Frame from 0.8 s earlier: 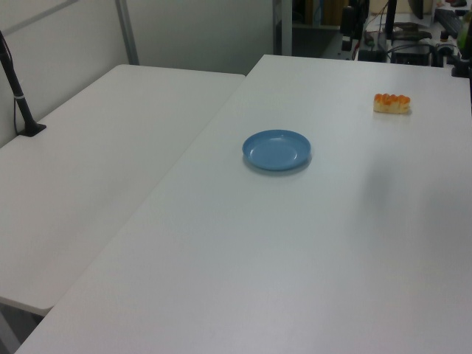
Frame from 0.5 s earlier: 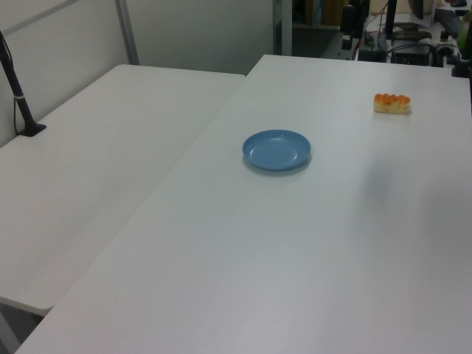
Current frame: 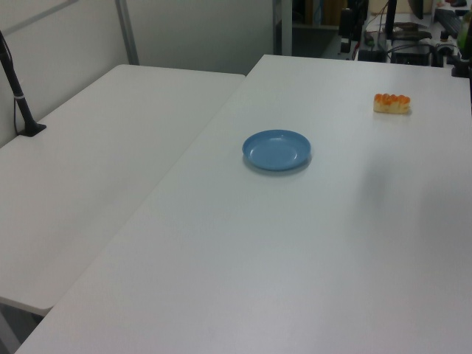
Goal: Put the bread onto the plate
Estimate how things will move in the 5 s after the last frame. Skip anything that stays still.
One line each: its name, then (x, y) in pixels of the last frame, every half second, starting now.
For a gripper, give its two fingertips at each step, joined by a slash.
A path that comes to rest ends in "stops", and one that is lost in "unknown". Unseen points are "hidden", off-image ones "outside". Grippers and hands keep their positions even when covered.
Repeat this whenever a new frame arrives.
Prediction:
bread with orange topping: (392, 104) (392, 104) (392, 104) (392, 104) (392, 104) (392, 104) (392, 104) (392, 104) (392, 104) (391, 104) (382, 99)
gripper: (355, 42)/(345, 53) (352, 46)/(343, 58) (352, 43)/(343, 56) (353, 41)/(344, 53) (360, 34)/(351, 46) (361, 36)/(353, 49) (386, 25)/(380, 38) (405, 51)/(401, 64) (396, 81)/(391, 95) (394, 92)/(389, 107) (380, 104)/(377, 109)

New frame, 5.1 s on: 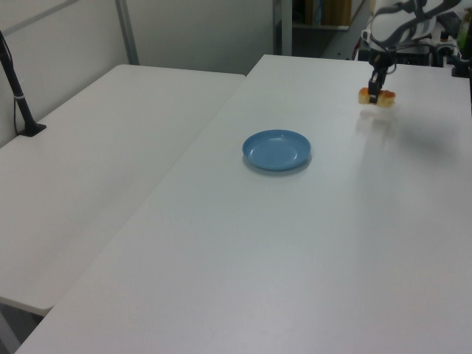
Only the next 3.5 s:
bread with orange topping: (377, 97) (339, 76) (303, 106) (286, 132) (278, 146) (274, 150) stops
gripper: (374, 101)/(372, 103) (336, 80)/(334, 82) (302, 109)/(299, 111) (286, 136)/(283, 137) (279, 149)/(275, 151) (285, 131)/(266, 143) (302, 75)/(279, 84) (361, 16)/(340, 22)

